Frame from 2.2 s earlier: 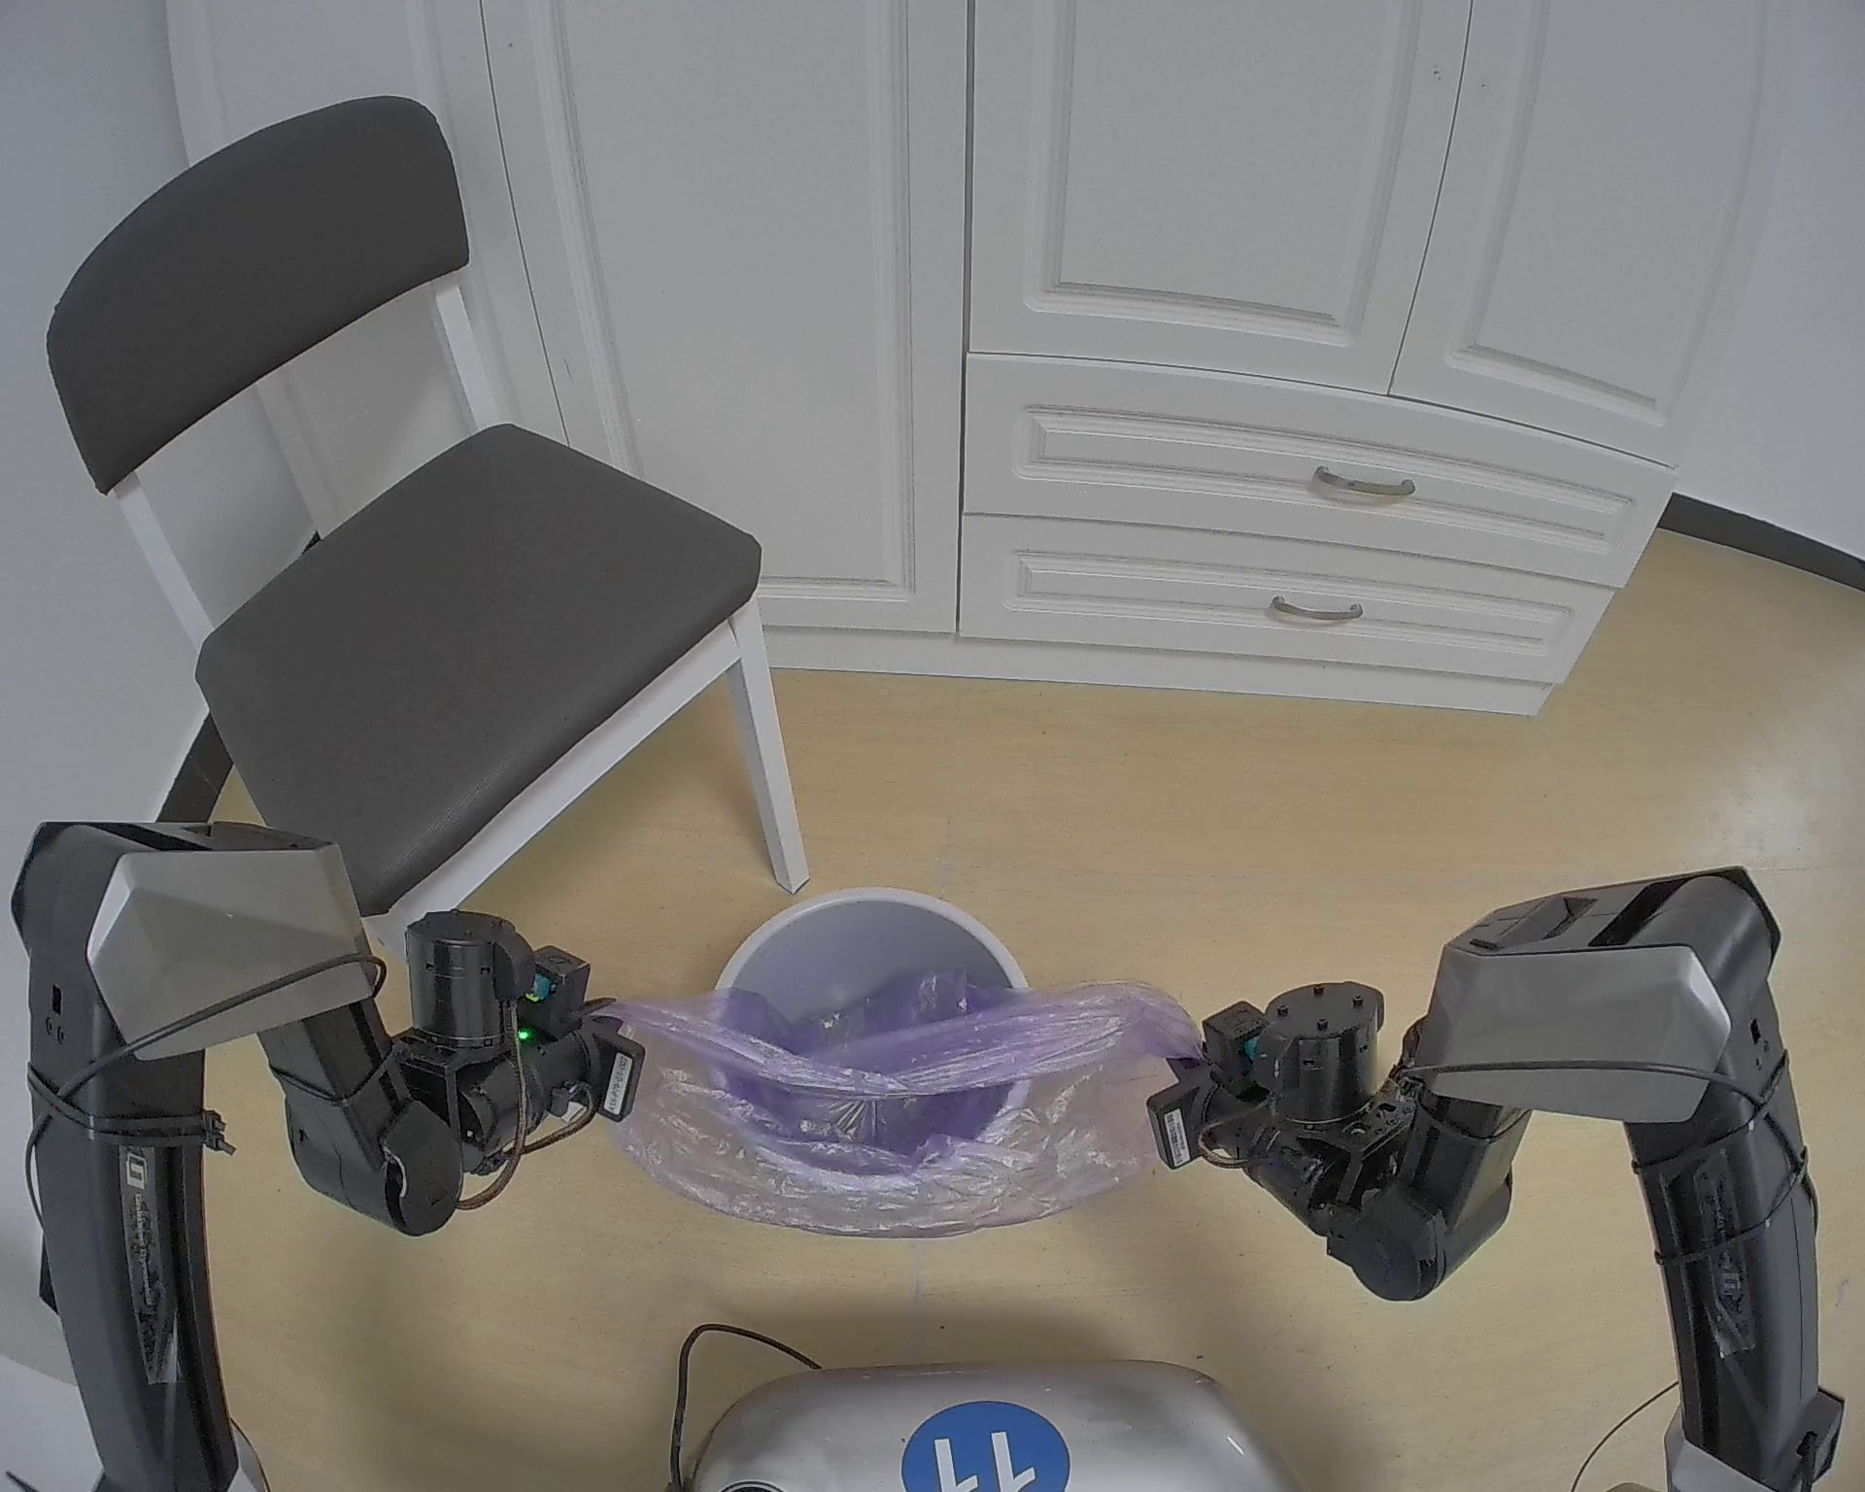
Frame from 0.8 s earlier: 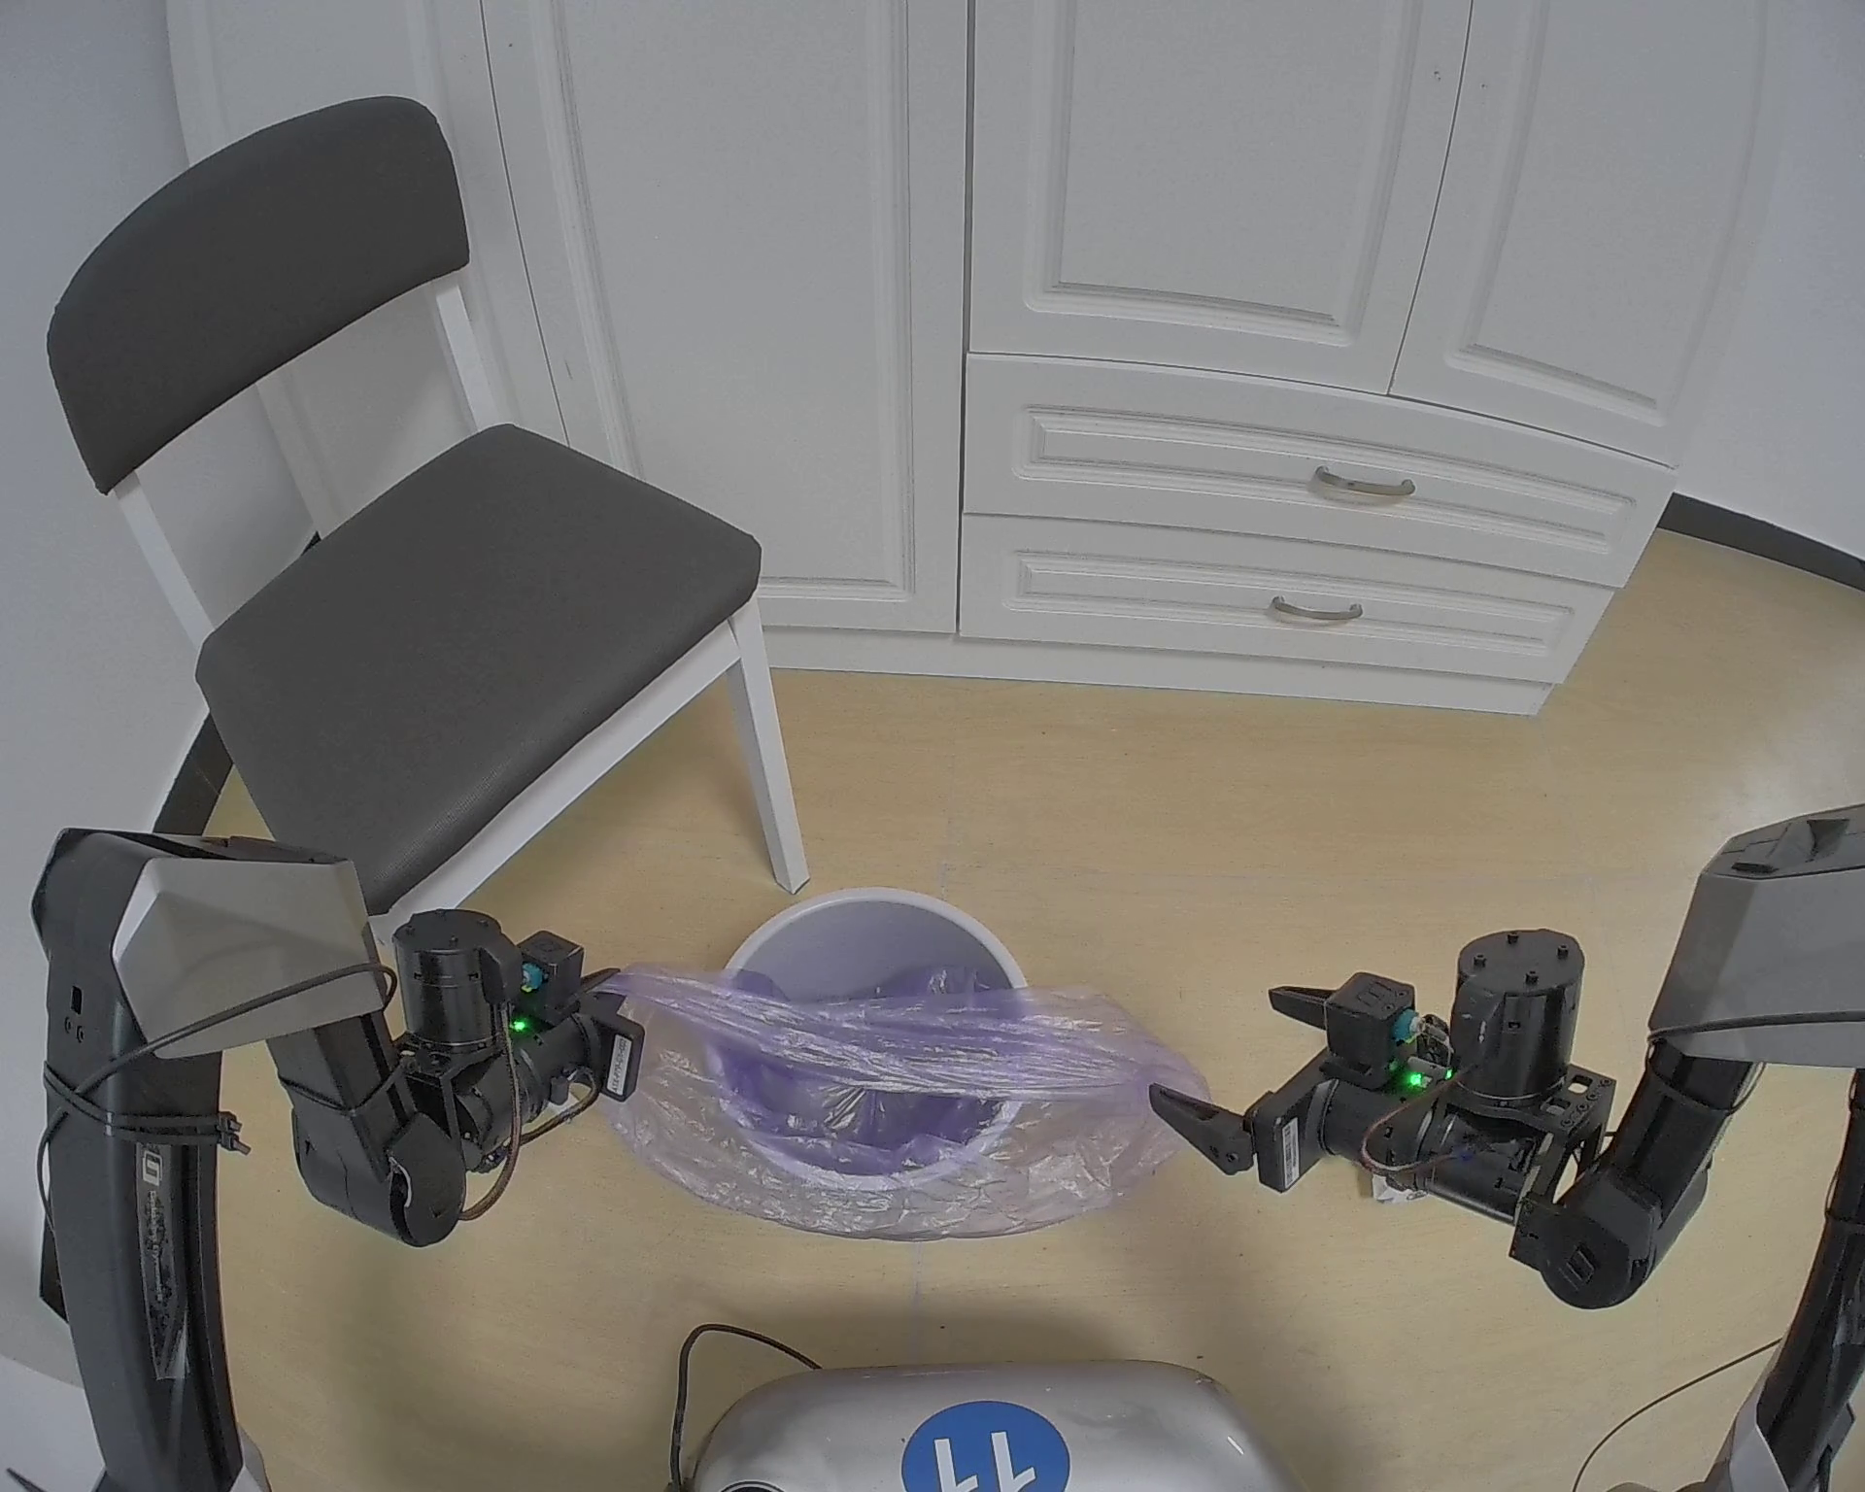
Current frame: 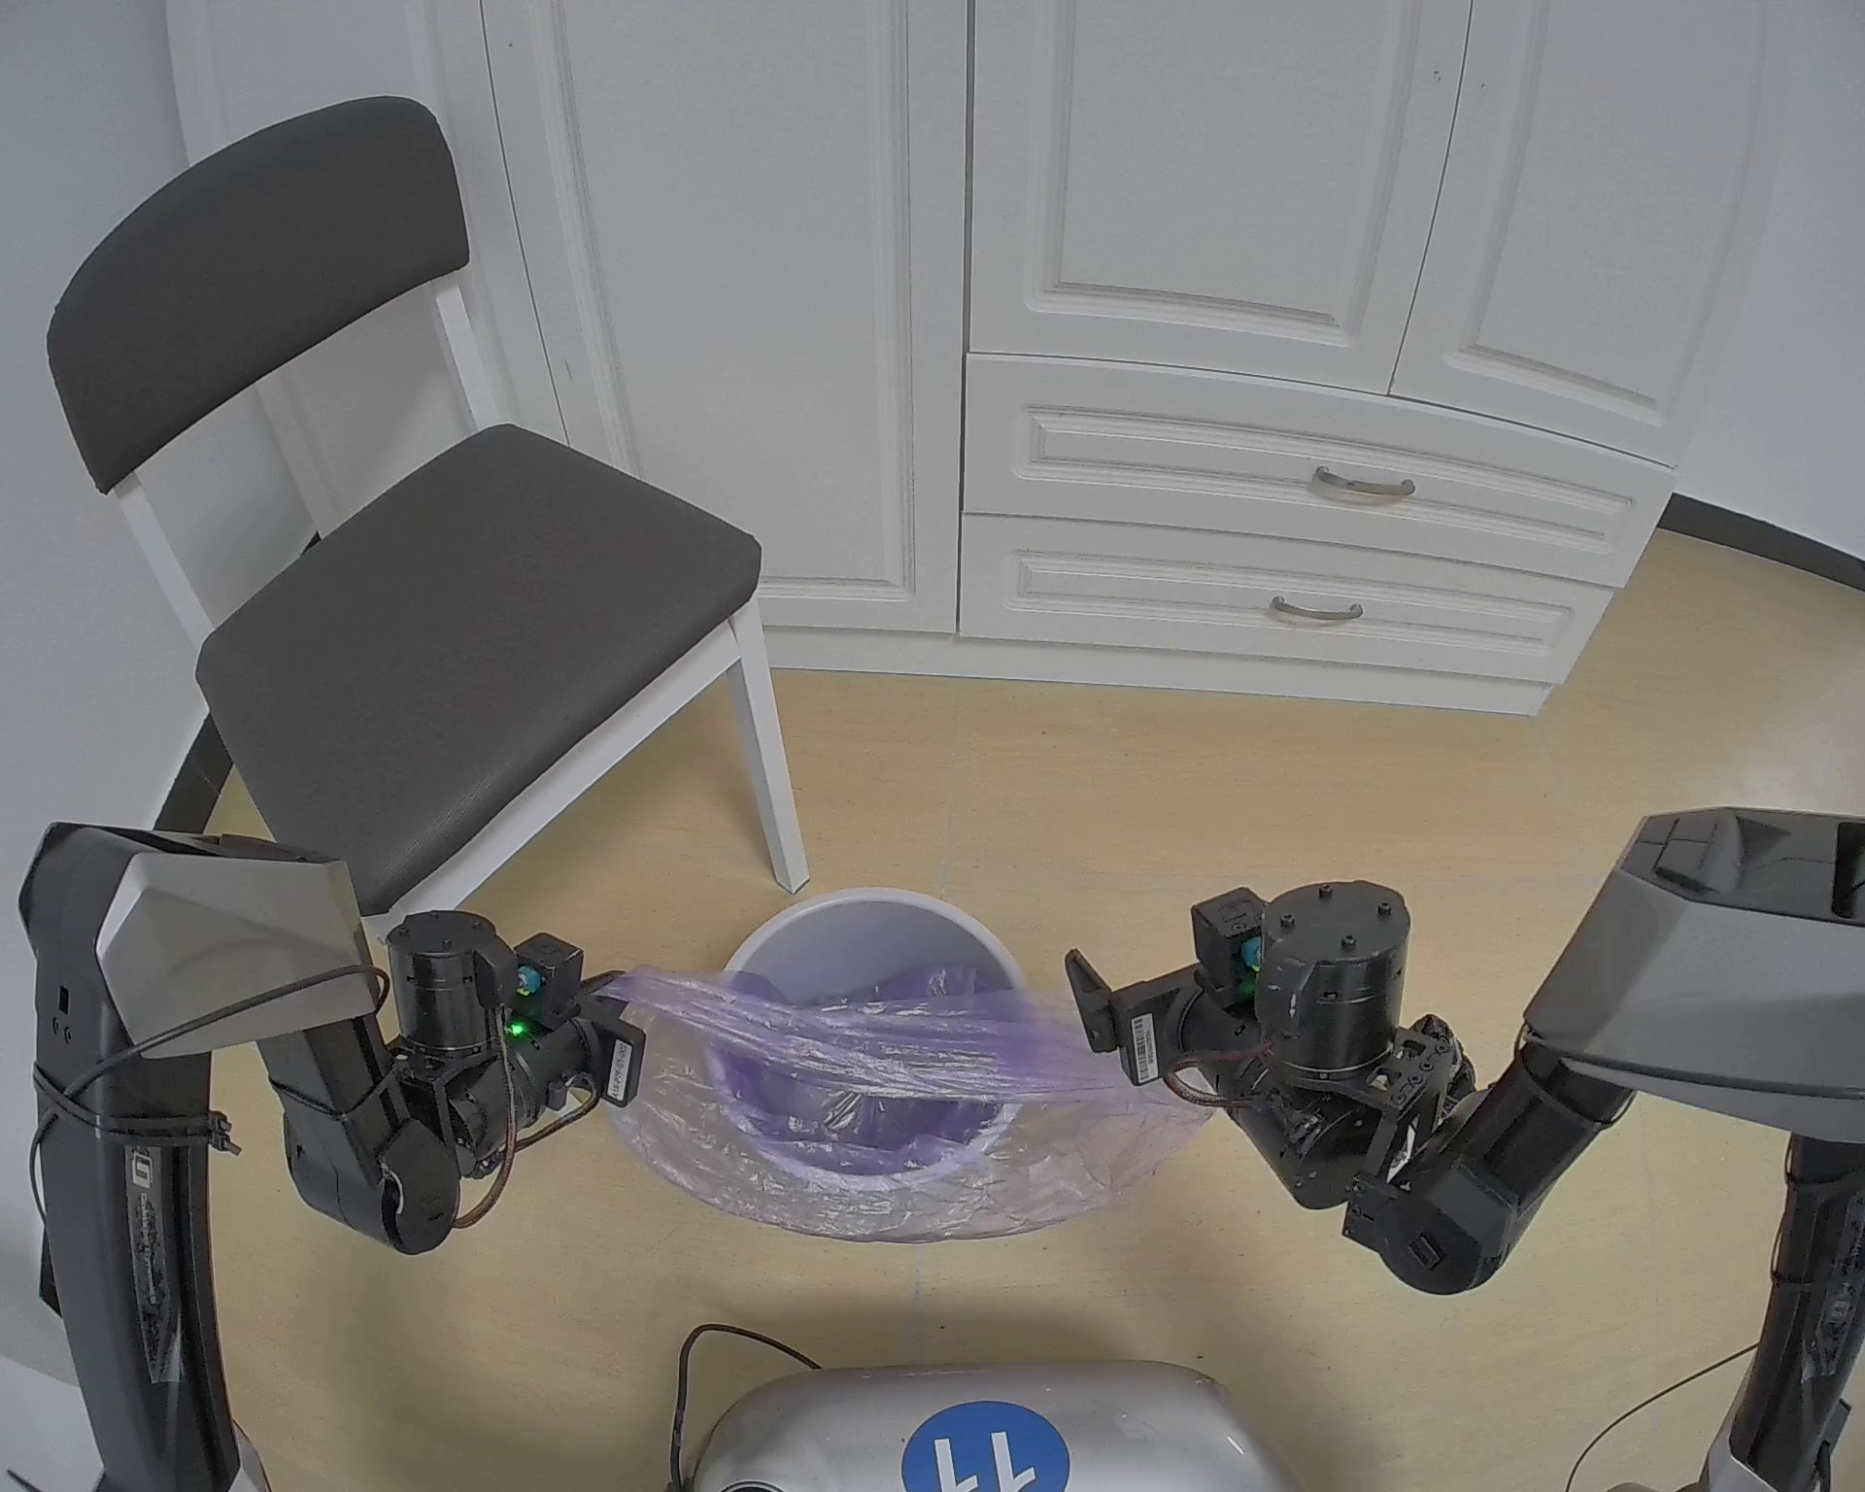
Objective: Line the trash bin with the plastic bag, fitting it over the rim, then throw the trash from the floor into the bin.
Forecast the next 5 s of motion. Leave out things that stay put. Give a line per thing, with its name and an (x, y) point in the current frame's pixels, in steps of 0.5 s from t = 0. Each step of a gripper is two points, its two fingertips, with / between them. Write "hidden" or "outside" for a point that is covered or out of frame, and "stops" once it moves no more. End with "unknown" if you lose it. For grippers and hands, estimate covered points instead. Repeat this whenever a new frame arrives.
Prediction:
translucent purple plastic bag: (903, 1102) (900, 1104) (900, 1104) (899, 1103) (898, 1101) (898, 1099) (898, 1100) (894, 1098) (893, 1077) (896, 1047) (898, 1030)
robot's left gripper: (620, 980)/(627, 983) (592, 958)/(684, 1000) (579, 954)/(699, 1015) (545, 936)/(661, 987) (539, 936)/(655, 984) (539, 938)/(654, 986) (538, 936)/(653, 984) (537, 932)/(653, 980) (540, 914)/(657, 962) (568, 919)/(688, 974) (577, 920)/(701, 981)
robot's right gripper: (1080, 957)/(1231, 902) (973, 1105)/(1100, 996) (878, 1167)/(979, 1032) (828, 1170)/(915, 1045) (814, 1129)/(901, 1015) (835, 1082)/(925, 978) (817, 1120)/(903, 1014) (835, 1085)/(915, 988) (866, 913)/(871, 907) (876, 845)/(882, 841) (939, 849)/(945, 846)

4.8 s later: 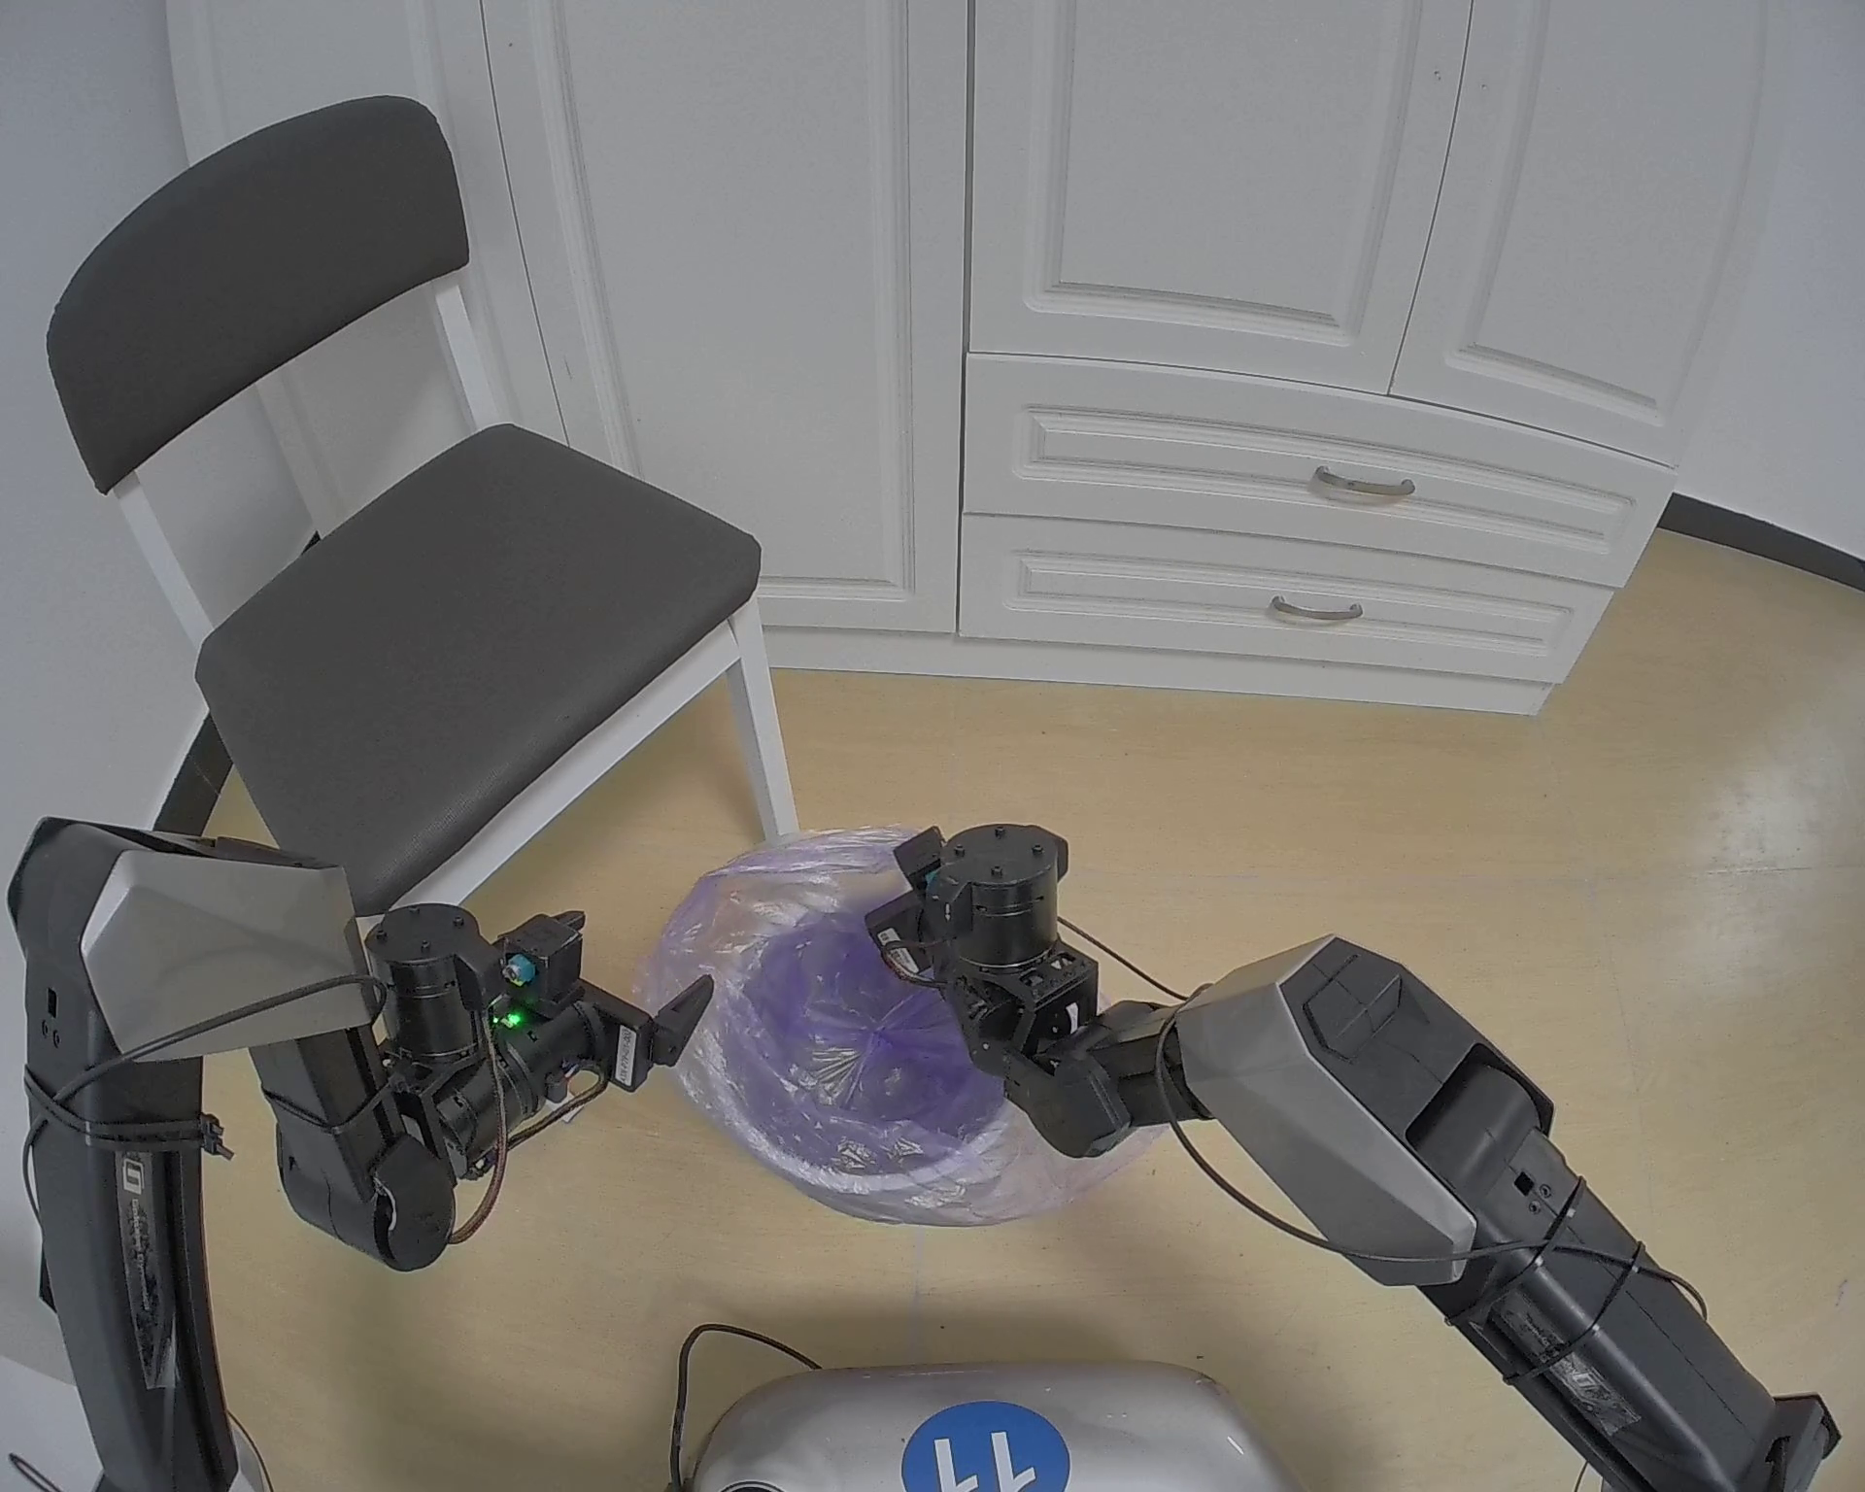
robot's left gripper: (579, 921)/(702, 980) (581, 926)/(705, 989) (589, 929)/(713, 992) (596, 936)/(715, 993) (585, 946)/(700, 995) (572, 932)/(686, 975) (540, 900)/(655, 928) (571, 899)/(687, 917) (570, 917)/(690, 945) (624, 989)/(746, 1018) (650, 902)/(775, 920)
robot's right gripper: (922, 848)/(928, 844) (928, 855)/(1016, 808) (875, 918)/(996, 854) (902, 1060)/(1030, 978) (958, 1012)/(1085, 951) (999, 931)/(1124, 891) (1003, 854)/(1128, 842) (990, 850)/(1107, 867) (991, 912)/(1111, 918) (1030, 917)/(1153, 910) (1057, 942)/(1184, 945)

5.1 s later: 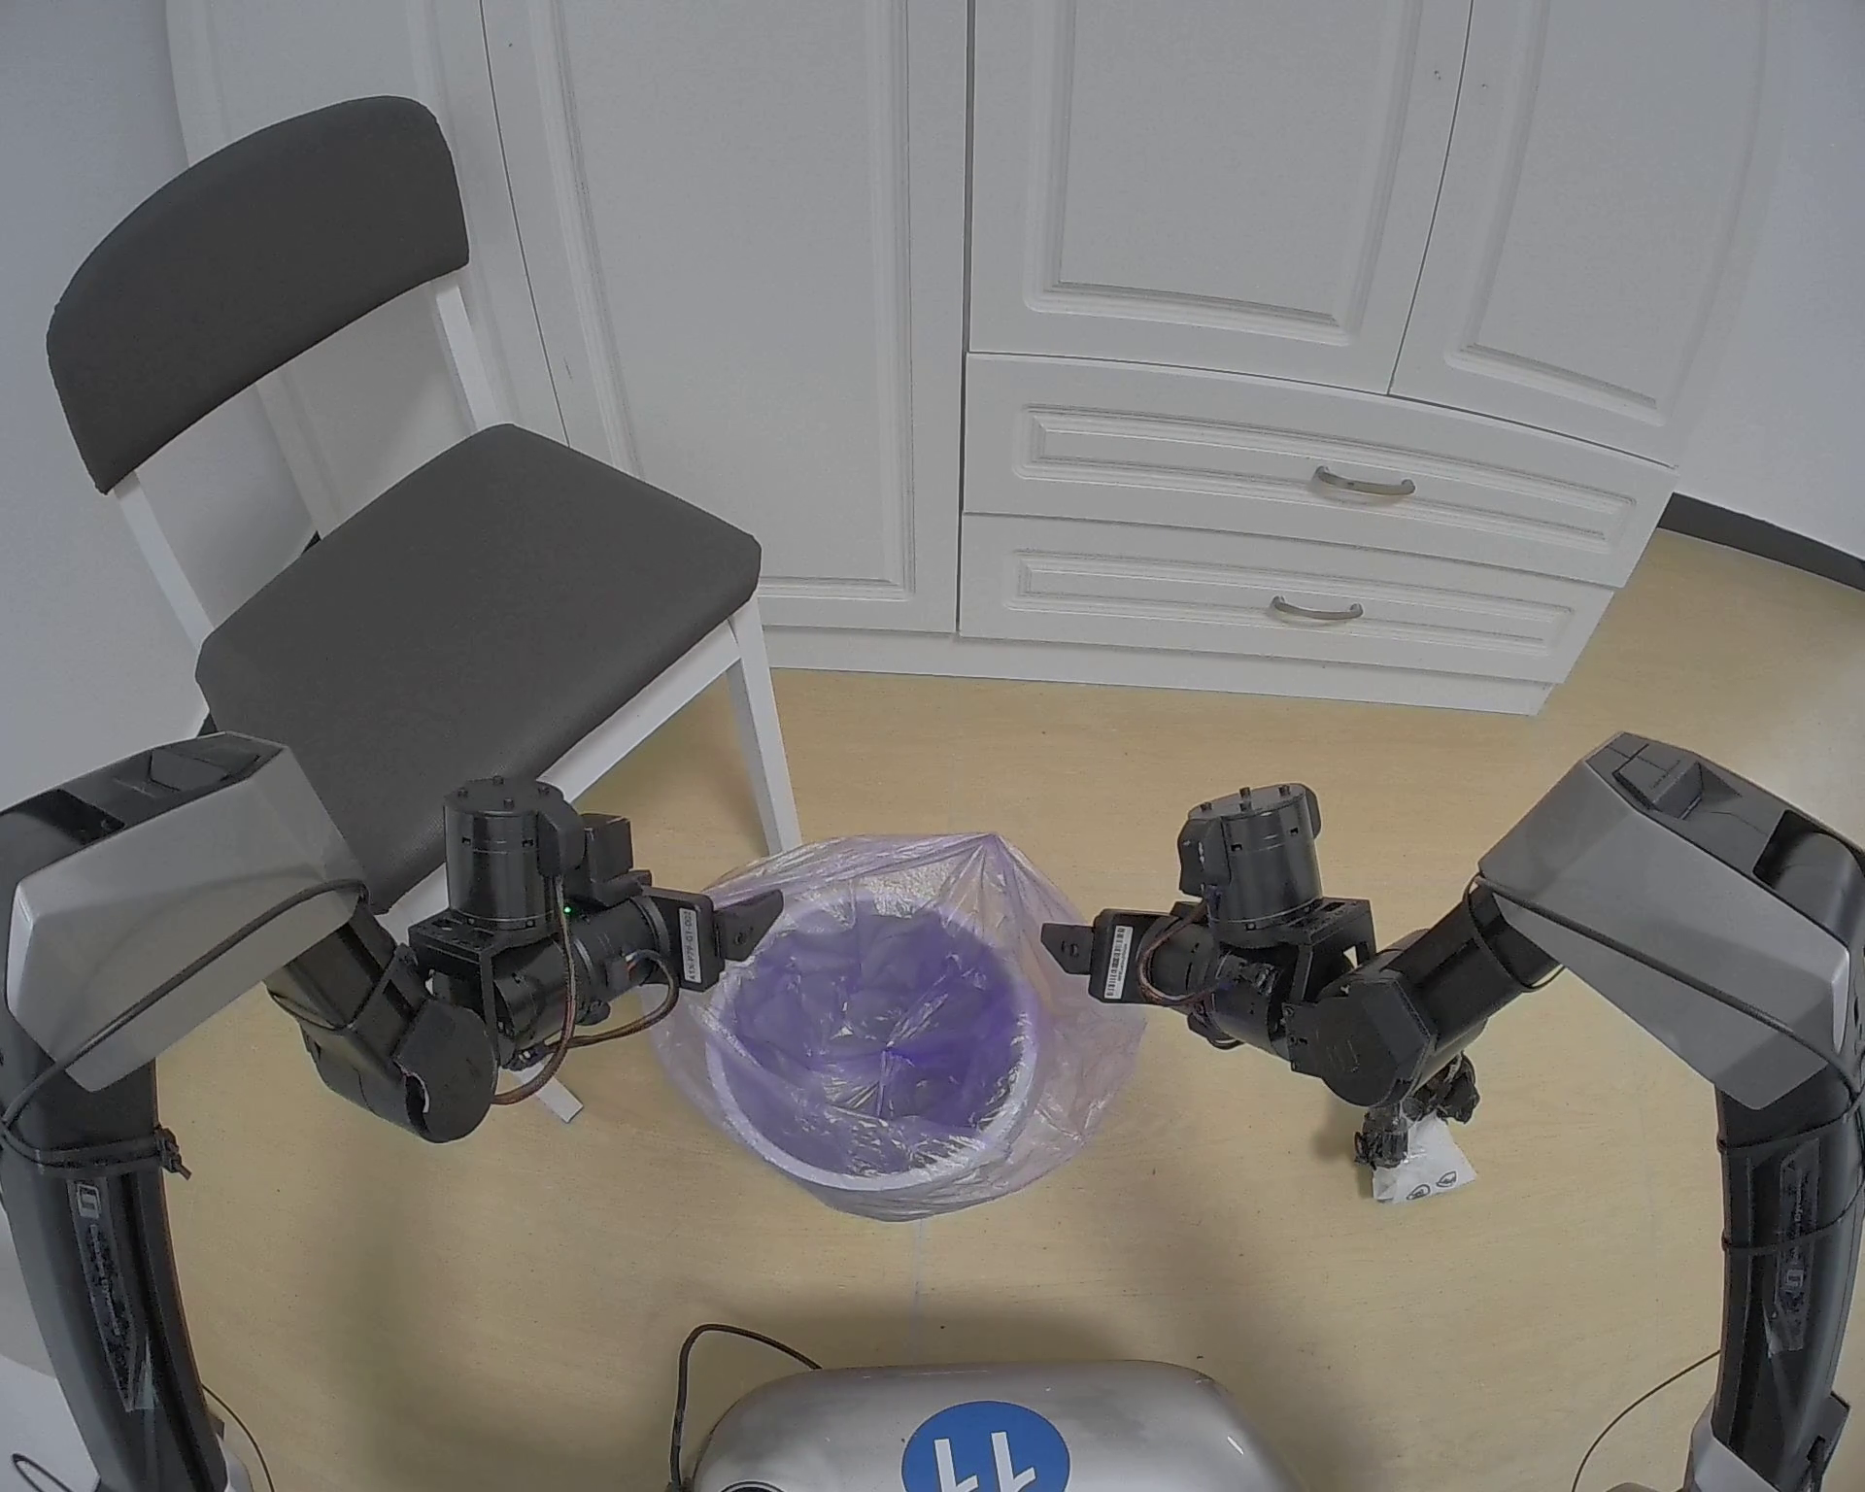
translucent purple plastic bag: (892, 1023) (892, 1023) (892, 1023) (890, 1025) (887, 1035) (885, 1048) (883, 1061) (883, 1066) (883, 1066) (898, 1064) (903, 1069)
robot's left gripper: (647, 879)/(772, 897) (596, 940)/(716, 955) (599, 946)/(715, 960) (587, 909)/(700, 909) (593, 914)/(702, 903) (587, 971)/(696, 967) (565, 963)/(679, 969) (560, 1024)/(672, 1059) (593, 1009)/(700, 1040) (619, 984)/(715, 1023) (636, 1009)/(728, 1046)
robot's right gripper: (1054, 932)/(1181, 939) (1035, 967)/(1153, 983) (1044, 934)/(1152, 962) (1050, 919)/(1152, 952) (1055, 902)/(1153, 936) (1064, 959)/(1163, 989) (1075, 961)/(1179, 990) (1087, 1050)/(1199, 1056) (1080, 1058)/(1193, 1064) (1084, 1049)/(1196, 1057) (1085, 1037)/(1195, 1047)

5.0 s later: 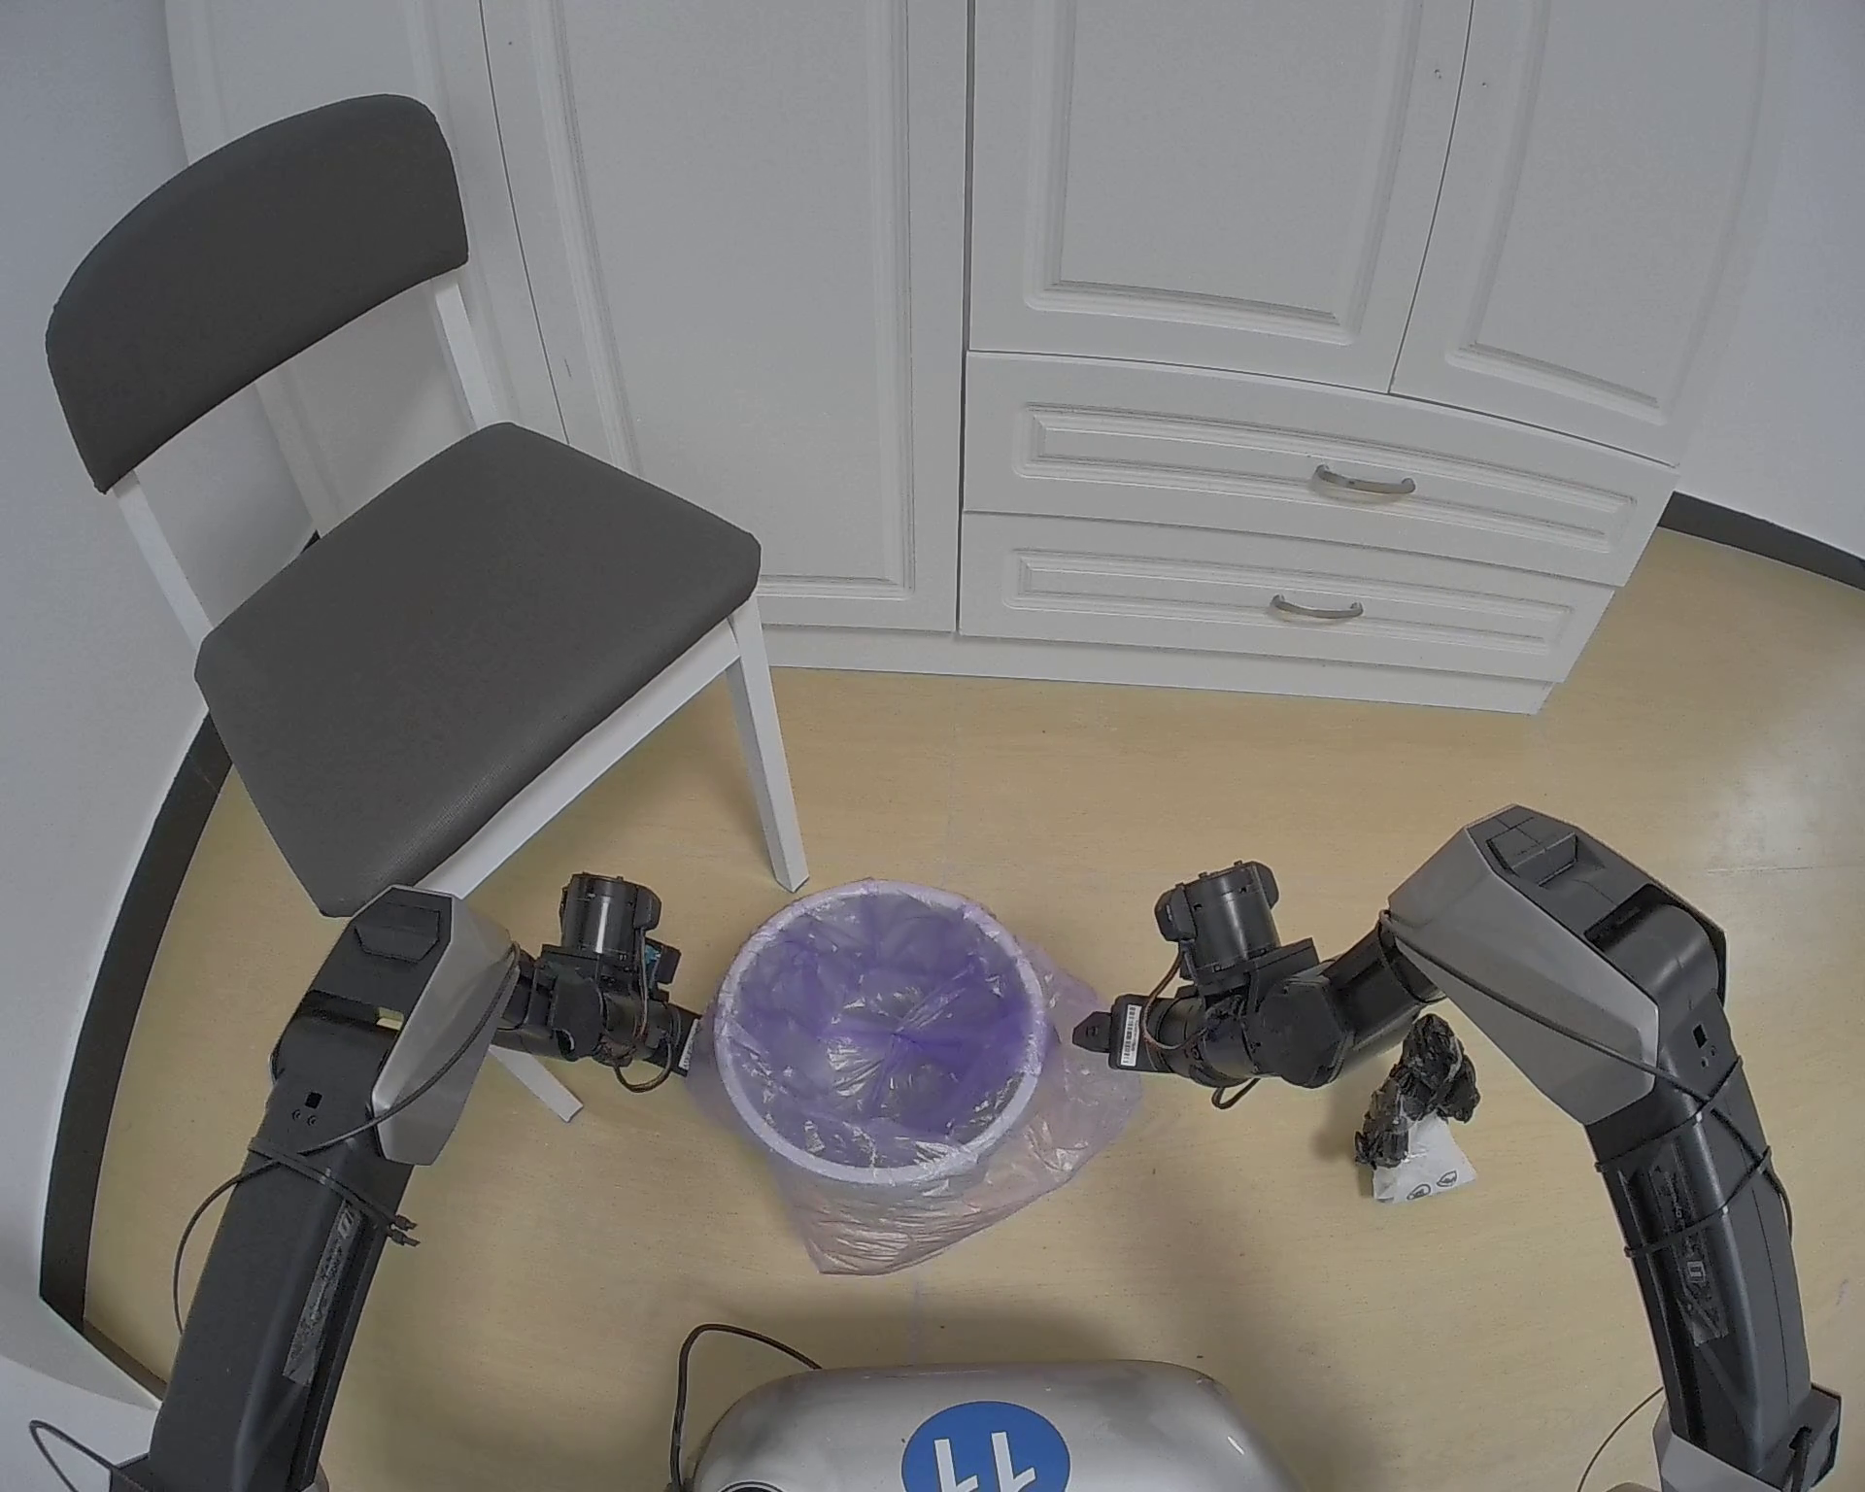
translucent purple plastic bag: (903, 1069) (896, 1069) (892, 1065) (894, 1068) (892, 1061) (874, 1040) (877, 1040) (875, 1043) (872, 1045) stops
robot's left gripper: (636, 1009)/(728, 1046) (613, 1012)/(703, 1058) (600, 972)/(694, 1006) (653, 964)/(751, 991) (579, 957)/(680, 968) (544, 933)/(655, 941) (560, 980)/(671, 987) (563, 991)/(673, 1003) (524, 991)/(631, 1003) (542, 986)/(647, 998) (602, 982)/(703, 994)
robot's right gripper: (1085, 1037)/(1195, 1047) (1086, 1039)/(1197, 1049) (1088, 1046)/(1199, 1054) (1083, 1041)/(1197, 1047) (1069, 1024)/(1181, 1028) (1084, 1025)/(1193, 1029) (1099, 1013)/(1205, 1020) (1098, 989)/(1206, 998) (919, 1030)/(1050, 995) (976, 1029)/(1106, 1000) (1048, 1053)/(1169, 1033)

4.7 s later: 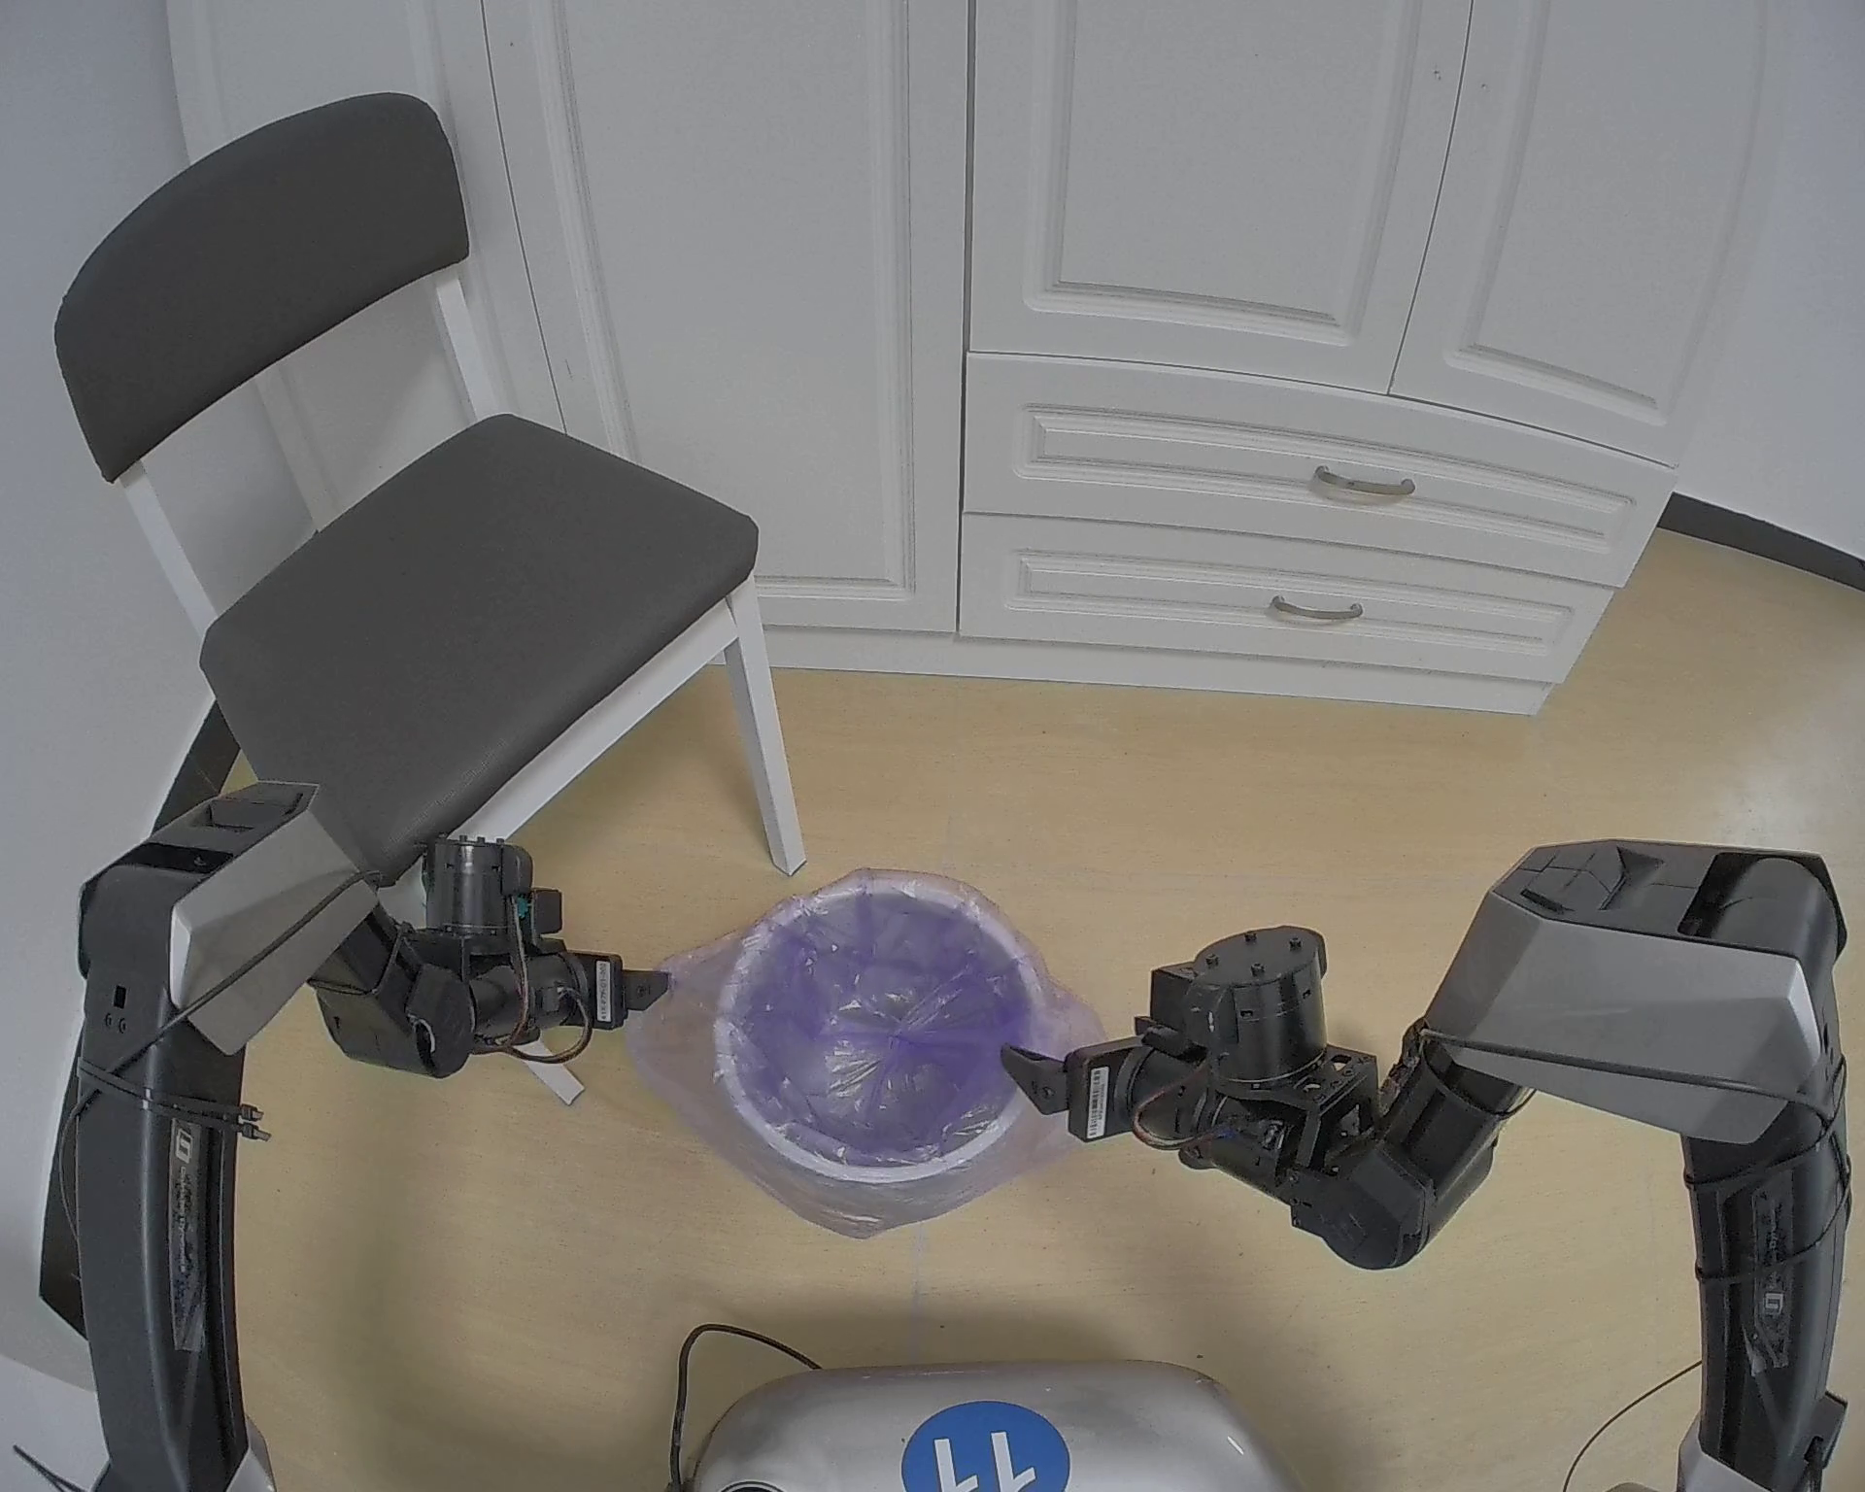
robot's left gripper: (560, 967)/(663, 977) (621, 995)/(721, 1009) (580, 1002)/(686, 1020) (541, 967)/(655, 980) (537, 1036)/(649, 1075) (559, 1023)/(664, 1067) (616, 973)/(714, 1016) (647, 992)/(737, 1038) (646, 1027)/(735, 1073) (602, 1058)/(700, 1113) (543, 1048)/(663, 1127)
robot's right gripper: (1012, 1052)/(1138, 1026) (1062, 1045)/(1180, 1028) (1080, 1030)/(1197, 1016) (1090, 1004)/(1207, 992) (1097, 997)/(1214, 984) (1105, 1003)/(1220, 988) (1122, 999)/(1233, 984) (1131, 1009)/(1239, 994) (1137, 1011)/(1244, 994) (1143, 1020)/(1252, 994) (1208, 1007)/(1329, 970)

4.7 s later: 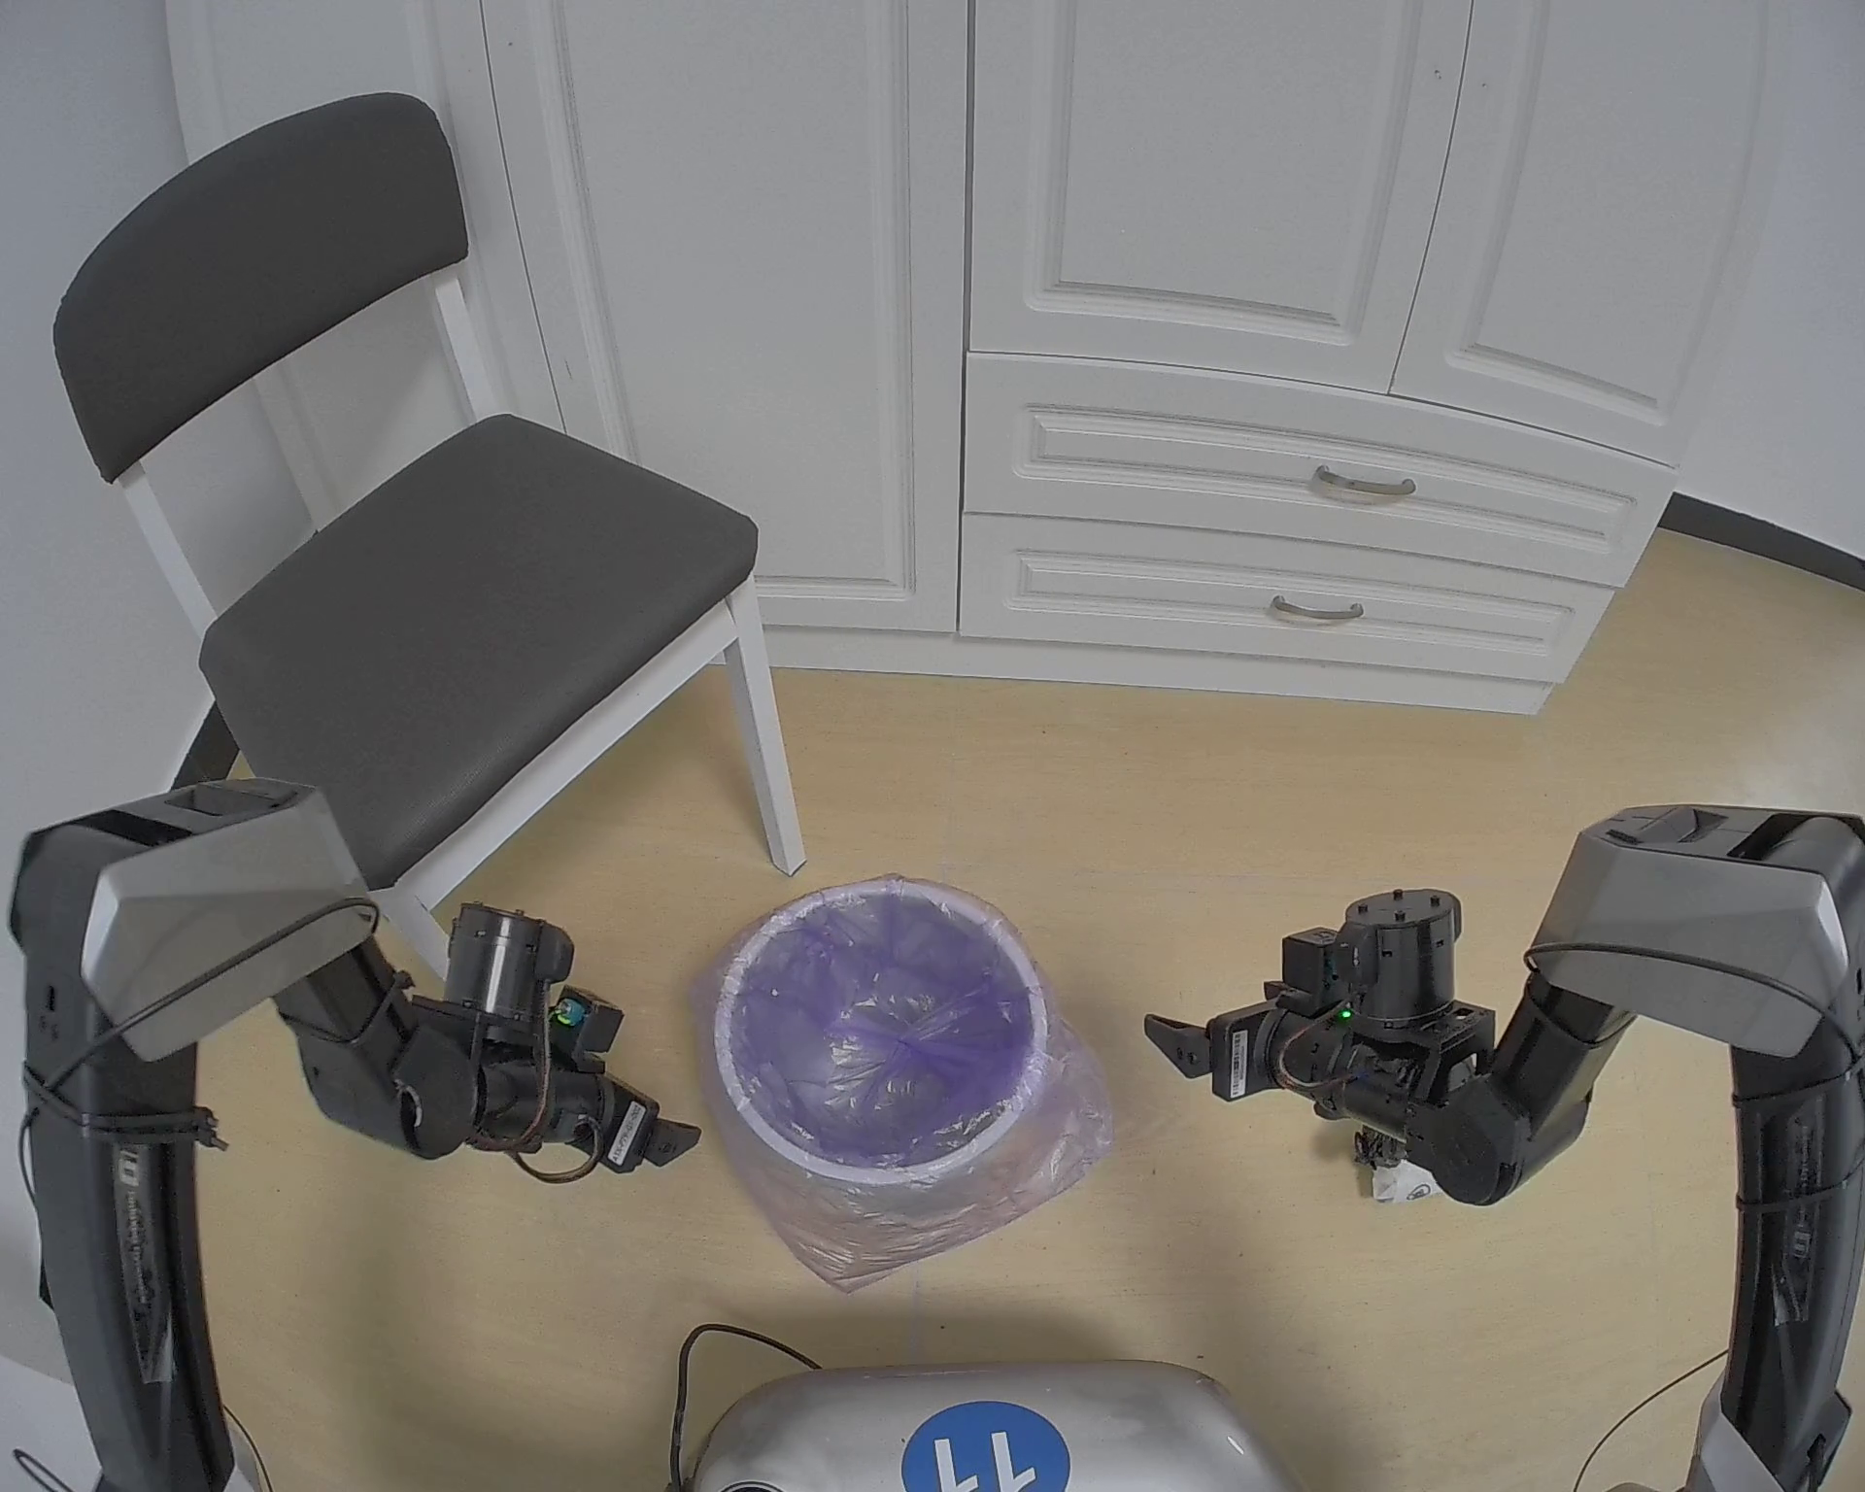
robot's left gripper: (587, 1068)/(692, 1131) (485, 1024)/(619, 1113) (285, 898)/(430, 968) (179, 777)/(320, 806) (131, 741)/(271, 745) (155, 732)/(299, 736) (176, 740)/(321, 745) (191, 759)/(338, 773) stops
robot's right gripper: (1155, 1023)/(1267, 991) (1267, 997)/(1396, 957) (1470, 918)/(1605, 866) (1598, 895)/(1727, 856) (1480, 861)/(1602, 875) (1429, 969)/(1532, 982) (1385, 995)/(1479, 1011) (1376, 1063)/(1467, 1074) (1364, 1090)/(1455, 1100) stops

